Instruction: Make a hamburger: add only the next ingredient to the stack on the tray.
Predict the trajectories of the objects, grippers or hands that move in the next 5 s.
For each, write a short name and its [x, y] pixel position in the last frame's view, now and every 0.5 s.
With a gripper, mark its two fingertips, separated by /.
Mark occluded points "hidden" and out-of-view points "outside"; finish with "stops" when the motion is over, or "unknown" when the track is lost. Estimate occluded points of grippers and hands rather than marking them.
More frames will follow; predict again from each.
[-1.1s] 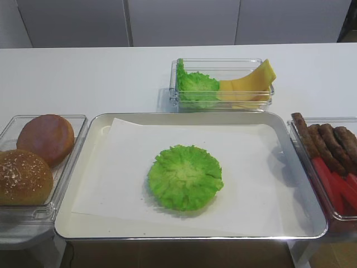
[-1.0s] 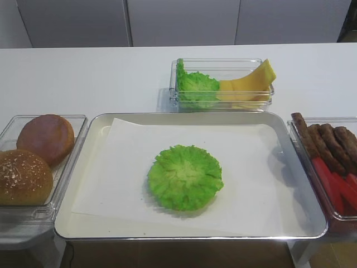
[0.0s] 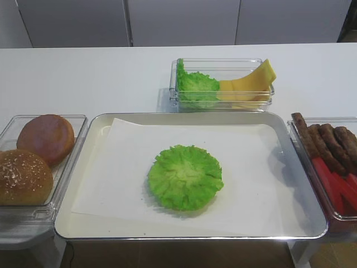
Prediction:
red tomato slice: [327, 185] [327, 185] [327, 185] [327, 185] [327, 185] [327, 185] [328, 184] [321, 168] [308, 143] [292, 119] [234, 138]
robot's right gripper: outside outside outside outside [313, 170]/[337, 168] [318, 171]/[330, 171] [324, 172]/[329, 172] [343, 153]/[349, 153] [355, 108]/outside [299, 98]/[304, 97] [215, 127]/[220, 124]

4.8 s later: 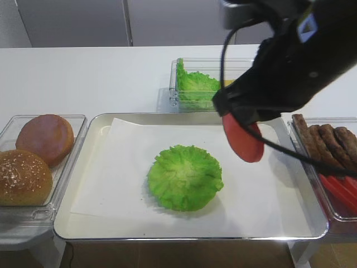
red tomato slice: [243, 135] [222, 143] [208, 151] [206, 154] [191, 171] [189, 174] stops
robot's right gripper: [240, 118]/[245, 116] [201, 135]/[205, 132] [200, 138]/[204, 135] [195, 142]/[200, 139] [181, 163]/[209, 148] [217, 141]/[251, 127] [337, 130]/outside outside stops

